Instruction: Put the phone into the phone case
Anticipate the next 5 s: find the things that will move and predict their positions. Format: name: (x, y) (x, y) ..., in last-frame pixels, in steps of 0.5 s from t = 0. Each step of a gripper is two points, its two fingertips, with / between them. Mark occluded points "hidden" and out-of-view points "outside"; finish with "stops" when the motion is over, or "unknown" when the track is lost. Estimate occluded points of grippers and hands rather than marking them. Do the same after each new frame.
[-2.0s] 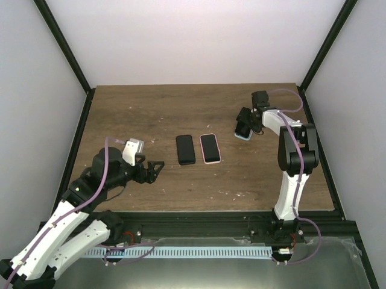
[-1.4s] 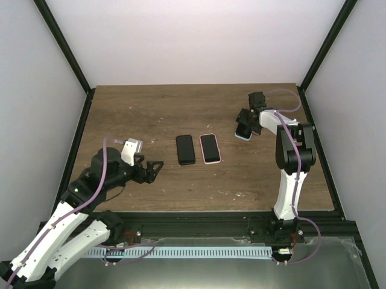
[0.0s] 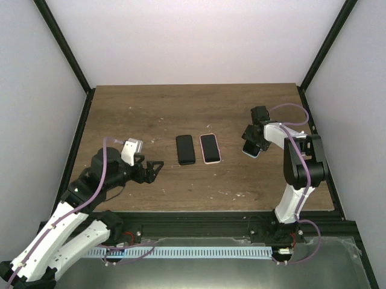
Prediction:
black phone: (255, 143) (256, 145) (256, 145) (256, 145) (256, 145) (256, 145) (245, 148) (235, 159) (227, 162) (224, 163) (223, 162)
light blue phone case: (255, 144) (256, 145) (256, 145) (256, 145) (256, 145) (256, 145) (245, 148) (234, 159) (226, 162) (224, 162) (223, 162)
phone in pink case: (210, 149) (210, 149) (210, 149) (210, 149) (210, 149) (210, 149) (210, 149) (209, 149) (205, 149) stops
robot's left gripper: (145, 157)/(163, 163) (145, 157)/(163, 163) (145, 157)/(163, 163) (145, 157)/(163, 163) (145, 157)/(163, 163) (150, 159)/(165, 163) (163, 164)/(175, 167) (173, 170)/(183, 171) (178, 170)/(187, 170) (179, 171)/(188, 170) (182, 172)/(191, 171)
robot's right gripper: (248, 137)/(262, 144) (250, 138)/(263, 147) (252, 138)/(265, 148) (253, 137)/(265, 147) (262, 127)/(279, 139) (255, 129)/(272, 138) (237, 136)/(252, 140) (223, 150)/(238, 153) (221, 159)/(236, 161) (215, 162)/(231, 163) (215, 159)/(231, 161)

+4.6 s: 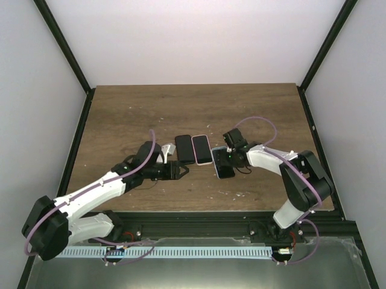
robot's left gripper: (180, 171)/(189, 170) (184, 172)/(192, 171) (202, 150)/(211, 149) (215, 137)/(222, 137) (214, 139)/(220, 138) (216, 142)/(221, 141) (217, 143)/(221, 142) (217, 143)/(222, 143) (219, 147)/(224, 147) (219, 148)/(223, 147) (215, 144)/(221, 144)
robot's right gripper: (216, 161)/(231, 162) (215, 161)/(233, 163) (231, 174)/(237, 175) (231, 189)/(231, 189) (229, 186)/(229, 186) (226, 178)/(226, 178) (225, 175)/(225, 175) (226, 176)/(228, 176) (227, 173)/(232, 174) (226, 169)/(229, 170) (232, 164)/(241, 165)

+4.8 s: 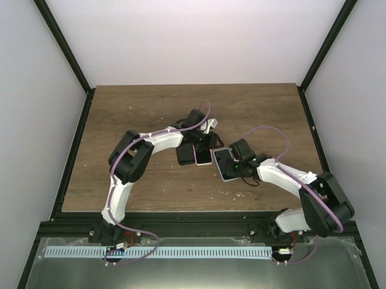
black phone: (226, 164) (226, 164) (222, 164) (218, 164) (217, 165) (216, 166) (216, 166) (214, 164) (212, 162) (209, 162) (206, 164)
light blue phone case: (226, 164) (226, 164) (222, 164) (218, 164) (217, 165) (216, 166) (216, 166) (214, 164) (212, 162) (209, 162) (206, 164)
robot's left gripper: (217, 145)/(222, 145) (210, 157)/(217, 157) (210, 161)/(216, 160) (209, 167)/(214, 166) (208, 169)/(210, 169) (206, 170)/(208, 170) (206, 170)/(208, 170) (206, 168)/(211, 167) (197, 149)/(205, 148) (198, 151)/(201, 151) (201, 153)/(201, 152)
robot's right gripper: (229, 168)/(234, 169) (228, 164)/(240, 167) (221, 164)/(231, 167) (218, 164)/(226, 168) (217, 165)/(225, 170) (217, 167)/(222, 173) (219, 171)/(220, 173) (219, 171)/(220, 172) (218, 169)/(219, 169) (215, 171)/(215, 171) (214, 172)/(213, 172)

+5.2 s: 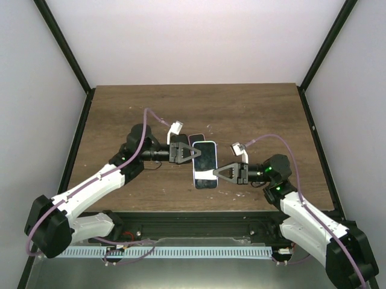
black phone: (205, 165) (206, 152) (208, 146) (208, 146) (209, 144) (210, 145) (206, 153) (202, 158) (200, 155) stops
light blue phone case: (205, 165) (206, 152) (208, 146) (208, 146) (209, 144) (210, 145) (206, 153) (202, 158) (200, 155) stops
robot's left gripper: (200, 153)/(201, 153) (200, 161)/(202, 160) (200, 163)/(200, 163) (199, 165)/(200, 164) (199, 164)/(199, 163) (200, 162)/(200, 162) (196, 161)/(198, 160) (200, 158)/(200, 157) (199, 155)/(199, 155) (197, 151)/(198, 151) (196, 151)/(197, 151)
robot's right gripper: (213, 172)/(213, 172) (214, 159)/(214, 159) (215, 154)/(214, 154) (214, 155)/(214, 155) (217, 153)/(217, 153) (217, 152)/(216, 152) (213, 160)/(213, 160) (209, 165)/(209, 165) (211, 167)/(209, 167) stops

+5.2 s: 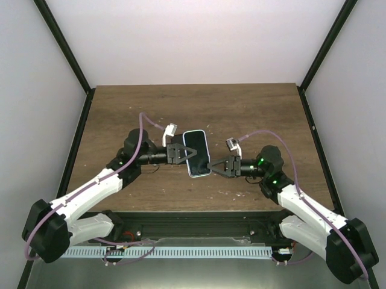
black phone: (197, 154) (199, 152) (201, 145) (202, 143) (202, 144) (211, 146) (218, 149) (222, 151) stops
light blue phone case: (197, 154) (199, 152) (201, 145) (202, 143) (202, 144) (211, 146) (218, 149) (222, 151) stops
robot's left gripper: (196, 152)/(196, 152) (197, 156)/(198, 154) (192, 168)/(194, 166) (194, 166)/(195, 165) (193, 166)/(194, 165) (176, 161)/(189, 160) (170, 163)/(185, 164) (168, 163)/(183, 163) (155, 153)/(174, 152) (142, 139)/(161, 139) (143, 139)/(162, 139)
robot's right gripper: (208, 166)/(207, 167) (206, 164)/(206, 164) (207, 156)/(207, 156) (207, 155)/(207, 156) (207, 156)/(207, 156) (215, 155)/(216, 156) (225, 154)/(226, 155) (225, 152)/(231, 157) (227, 141)/(241, 148) (236, 136)/(251, 137) (240, 140)/(255, 139)

